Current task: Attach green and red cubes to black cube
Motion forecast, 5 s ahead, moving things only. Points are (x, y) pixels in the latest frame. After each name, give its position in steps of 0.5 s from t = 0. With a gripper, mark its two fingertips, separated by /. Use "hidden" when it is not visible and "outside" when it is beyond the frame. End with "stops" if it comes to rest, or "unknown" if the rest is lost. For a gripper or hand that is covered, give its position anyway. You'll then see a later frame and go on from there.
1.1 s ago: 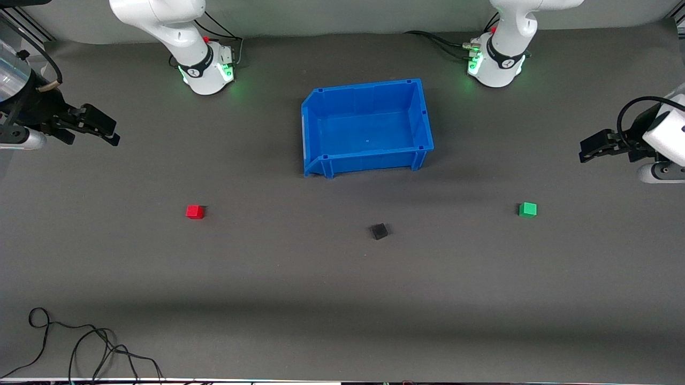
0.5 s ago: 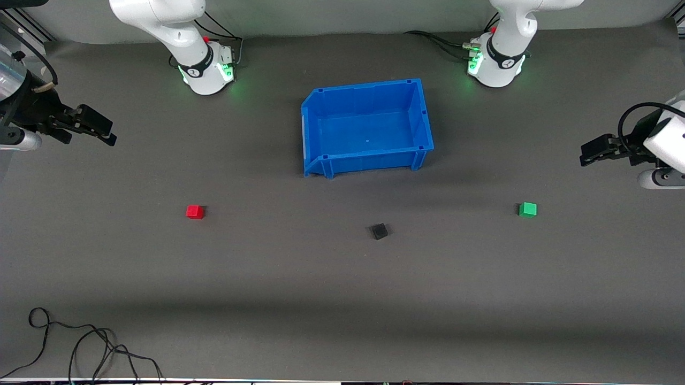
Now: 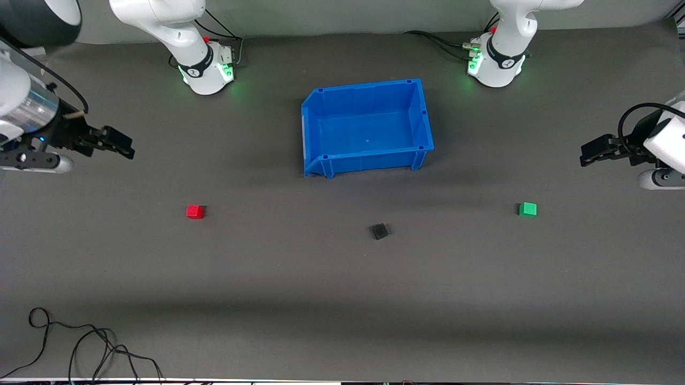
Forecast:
red cube: (195, 212) (195, 212) (195, 212) (195, 212) (195, 212) (195, 212) (195, 212) (194, 211) (218, 213) (265, 216) hidden
green cube: (528, 210) (528, 210) (528, 210) (528, 210) (528, 210) (528, 210) (528, 210) (528, 210) (509, 221) (474, 241) (436, 240)
robot's left gripper: (584, 162)/(629, 161) (601, 164)/(646, 160) (622, 170)/(650, 149) (588, 187)/(601, 156) (562, 204)/(564, 175) (541, 214)/(541, 188) (530, 221)/(530, 196) (528, 217)/(527, 203) (529, 235)/(527, 224) (479, 254)/(477, 242) (435, 247)/(433, 236)
robot's right gripper: (94, 152)/(131, 155) (124, 163)/(154, 177) (163, 175)/(177, 200) (191, 189)/(198, 215) (183, 200)/(188, 226) (192, 203)/(196, 224) (192, 205)/(196, 221) (191, 206)/(194, 219) (196, 209)/(200, 220) (257, 211)/(259, 223) (318, 213)/(320, 225)

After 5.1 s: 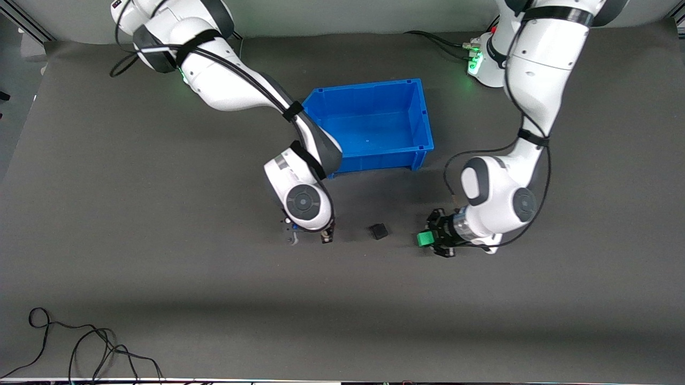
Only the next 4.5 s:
green cube: (425, 238) (398, 230) (392, 229) (386, 228) stops
robot's left gripper: (425, 245)/(423, 234) (399, 237)/(396, 226) (389, 233)/(387, 223) (382, 232)/(380, 222) (390, 244)/(387, 217) (451, 249)/(456, 220) (527, 225)/(545, 200) (563, 189)/(596, 174) (572, 174)/(615, 172) (574, 175)/(618, 176)
robot's right gripper: (326, 215)/(328, 227) (355, 223)/(358, 234) (357, 228)/(360, 238) (356, 224)/(360, 242) (330, 222)/(338, 251) (273, 206)/(291, 234) (212, 192)/(240, 215) (147, 176)/(180, 190) (89, 157)/(127, 161) (87, 157)/(126, 160)

